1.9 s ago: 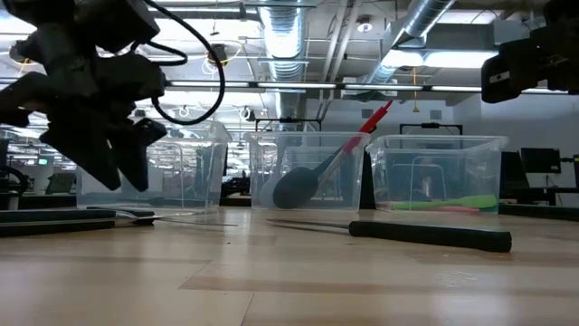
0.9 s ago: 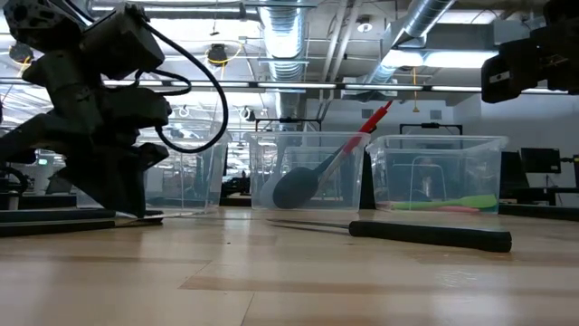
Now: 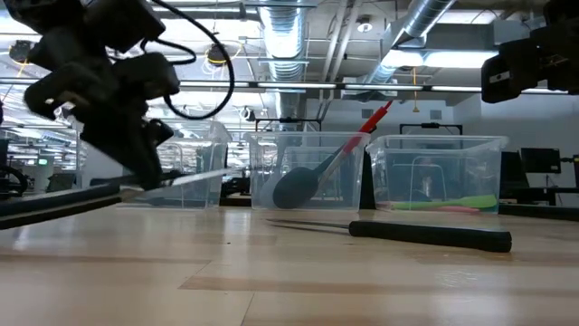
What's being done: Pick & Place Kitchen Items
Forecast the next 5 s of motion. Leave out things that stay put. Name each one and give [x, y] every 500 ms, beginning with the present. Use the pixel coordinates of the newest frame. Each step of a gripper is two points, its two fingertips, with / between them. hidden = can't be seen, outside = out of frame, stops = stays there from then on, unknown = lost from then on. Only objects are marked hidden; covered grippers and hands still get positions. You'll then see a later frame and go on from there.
small black knife: [161, 177] [198, 95] hidden hidden hidden [150, 111] [149, 127] [147, 147] [146, 165] [144, 180] [142, 194]
large knife with riveted handle: [109, 194] [127, 224] stops
robot's left gripper: [159, 181]/[156, 180] [194, 99]/[193, 96] outside outside [198, 52]/[198, 49] [147, 113]/[147, 113] [148, 142]/[148, 142] [146, 158]/[146, 159] [147, 160]/[147, 161] [170, 95]/[174, 87] [181, 44]/[171, 16]

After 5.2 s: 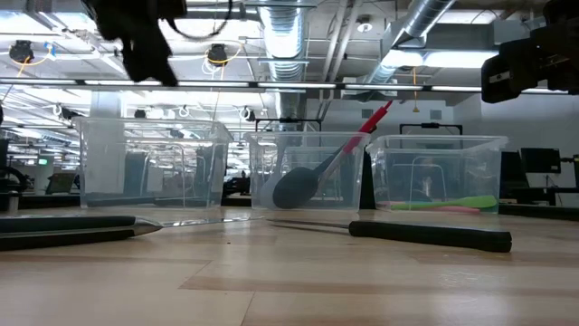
large knife with riveted handle: [125, 224] [125, 224] [125, 224] [125, 224] [125, 224] [132, 221] [149, 215] [148, 210] [137, 209] stops
robot's left gripper: [178, 83]/[173, 58] [189, 173]/[195, 159] [141, 178]/[141, 154] [153, 181]/[153, 179] [171, 197]/[171, 196] [177, 218]/[177, 218] [196, 227]/[196, 227] [203, 183]/[203, 183] [178, 120]/[178, 120] [140, 138]/[136, 131] [128, 194]/[128, 199]

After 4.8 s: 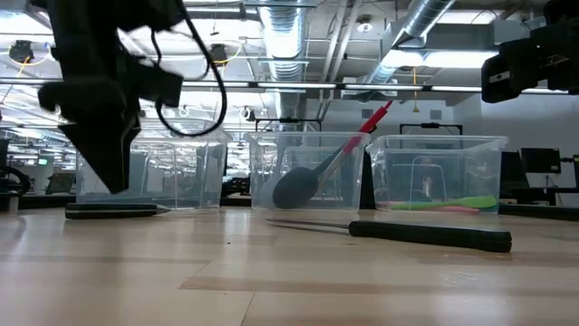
large knife with riveted handle: [137, 209] [135, 209] [134, 209] [133, 209] [133, 209] [133, 209] [165, 140] hidden hidden [192, 34] [170, 91]
robot's left gripper: [128, 188]/[124, 191] [128, 193]/[130, 198] [122, 200]/[128, 206] [101, 218]/[106, 225] [99, 224]/[99, 225] [109, 218]/[109, 219] [167, 122]/[168, 117] outside outside [183, 54]/[186, 53] [150, 103]/[151, 104]

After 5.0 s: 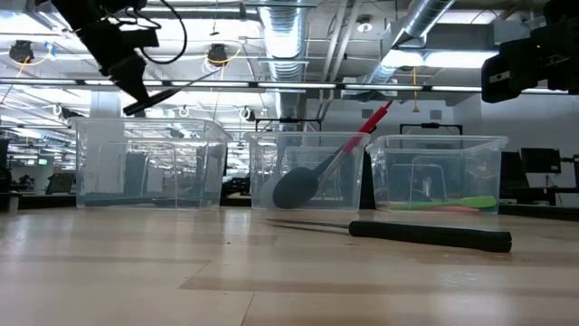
large knife with riveted handle: [170, 91] [155, 113] [150, 134] [148, 145] [147, 155] [145, 176] [147, 197] stops
robot's left gripper: [150, 103]/[151, 104] [140, 121]/[140, 122] [131, 137]/[130, 138] [128, 149]/[128, 150] [128, 152]/[126, 153] [131, 150]/[128, 153] [166, 97]/[164, 95] [235, 15]/outside [326, 72]/[308, 54] [375, 127]/[351, 115] [387, 202]/[363, 195]

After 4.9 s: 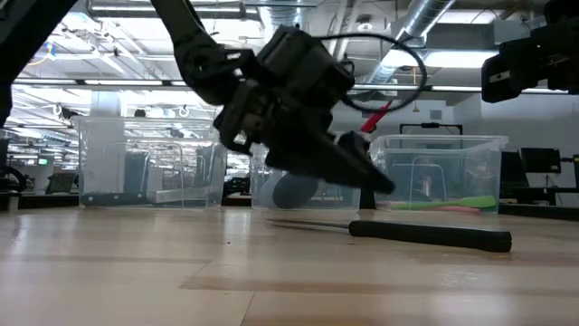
black-handled paring knife: [396, 232] [396, 232] [392, 229] [378, 225] [355, 23] hidden hidden [185, 95] [179, 125] [178, 152] [176, 185]
robot's left gripper: [391, 184]/[366, 176] [383, 224]/[367, 225] [372, 232]/[367, 232] [362, 222]/[360, 221] [345, 32]/[343, 28] outside outside [179, 102]/[180, 102] [177, 125]/[178, 124] [179, 144]/[181, 144] [177, 146]/[181, 145]

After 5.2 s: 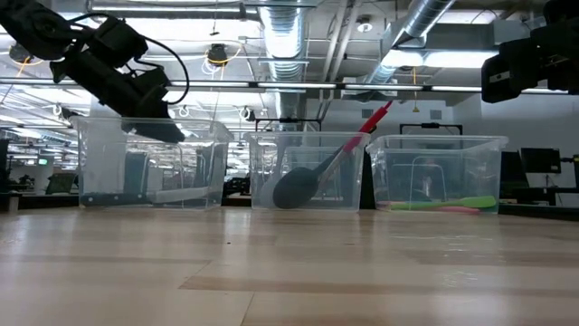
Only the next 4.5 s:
robot's left gripper: [176, 146]/[182, 144] [195, 69]/[197, 60] outside outside [149, 31]/[149, 31] [125, 65]/[125, 65] [127, 66]/[127, 66] [128, 64]/[127, 64] [124, 45]/[124, 44] [124, 36]/[124, 35]

